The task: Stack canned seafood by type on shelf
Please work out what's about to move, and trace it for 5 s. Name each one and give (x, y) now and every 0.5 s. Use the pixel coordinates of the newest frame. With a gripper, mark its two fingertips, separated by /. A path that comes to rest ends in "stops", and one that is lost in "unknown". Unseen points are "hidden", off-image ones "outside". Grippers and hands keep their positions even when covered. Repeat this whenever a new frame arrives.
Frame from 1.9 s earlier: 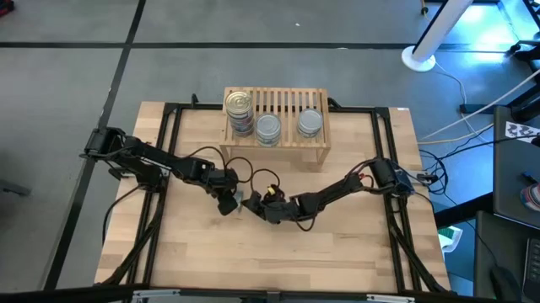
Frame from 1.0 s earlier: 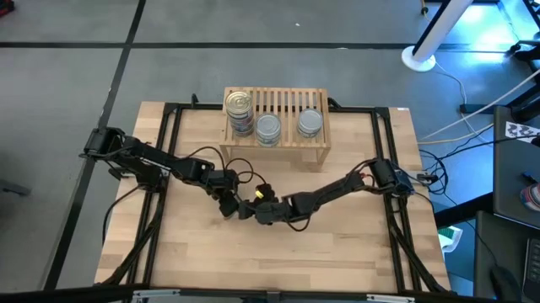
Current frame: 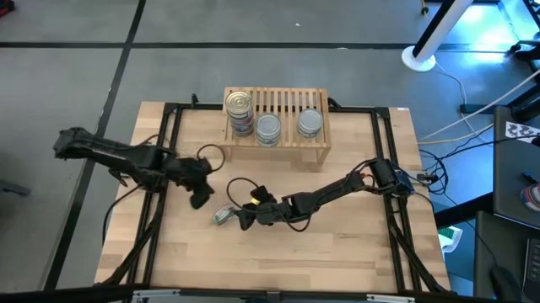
green-labeled tuna can: (224, 215) (223, 215) (223, 215) (224, 215) (224, 215) (224, 215) (224, 215) (224, 214) (226, 213) (238, 211) (243, 215)
robot's left gripper: (214, 192)/(214, 192) (201, 216)/(201, 221) (203, 218)/(203, 229) (212, 208)/(214, 220) (216, 209)/(217, 221) (219, 209)/(221, 220) (222, 208)/(224, 219) (223, 209)/(225, 221) (225, 211)/(226, 218) (239, 208)/(238, 216) (245, 211)/(244, 220)
robot's right gripper: (235, 211)/(243, 206) (236, 210)/(244, 203) (236, 217)/(243, 208) (241, 212)/(248, 203) (241, 212)/(248, 203) (241, 210)/(249, 202) (241, 207)/(249, 199) (241, 208)/(249, 200) (245, 216)/(251, 204) (252, 225)/(254, 210) (252, 224)/(256, 209)

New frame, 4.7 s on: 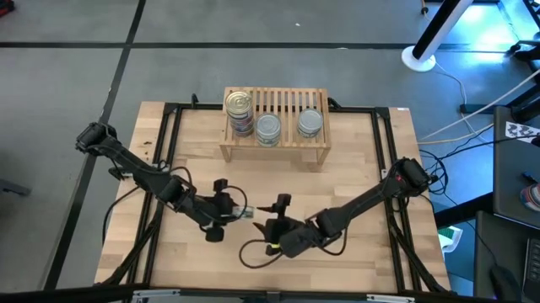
green-labeled tuna can: (241, 212) (244, 217) (247, 222) (255, 218) (283, 183) (308, 135) (312, 118) stops
robot's left gripper: (241, 209)/(240, 217) (245, 214)/(243, 223) (247, 220)/(245, 228) (247, 221)/(243, 235) (239, 198)/(235, 214) (235, 179)/(233, 195) (236, 173)/(235, 188) stops
robot's right gripper: (254, 221)/(258, 206) (252, 221)/(256, 206) (249, 229)/(251, 214) (251, 227)/(252, 218) (281, 189)/(284, 181) (311, 134)/(315, 128) (314, 118)/(317, 111) stops

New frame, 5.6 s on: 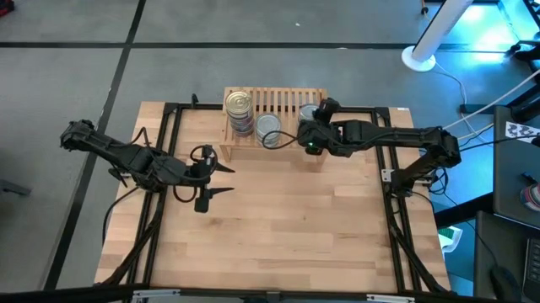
robot's left gripper: (235, 172)/(234, 188) (235, 172)/(234, 188) (235, 172)/(234, 188) (235, 172)/(234, 188) (235, 173)/(234, 188) (231, 169)/(231, 185) (200, 142)/(201, 156) (199, 149)/(199, 150) (208, 157)/(208, 157) (208, 159)/(208, 159) (212, 160)/(212, 160)
robot's right gripper: (310, 123)/(314, 111) (310, 125)/(313, 112) (315, 127)/(318, 114) (318, 128)/(320, 114) (320, 128)/(323, 114) (322, 129)/(325, 115) (339, 123)/(346, 108) (342, 145)/(347, 131) (320, 161)/(320, 158) (322, 164)/(322, 162) (324, 159)/(324, 158)

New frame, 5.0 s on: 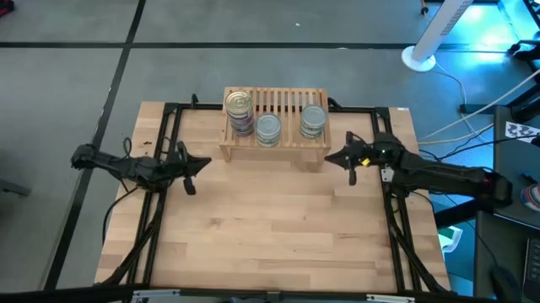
robot's left gripper: (212, 160)/(212, 160) (210, 147)/(210, 147) stops
robot's right gripper: (324, 159)/(324, 158) (333, 152)/(333, 152) (337, 154)/(337, 154) (336, 161)/(336, 161) stops

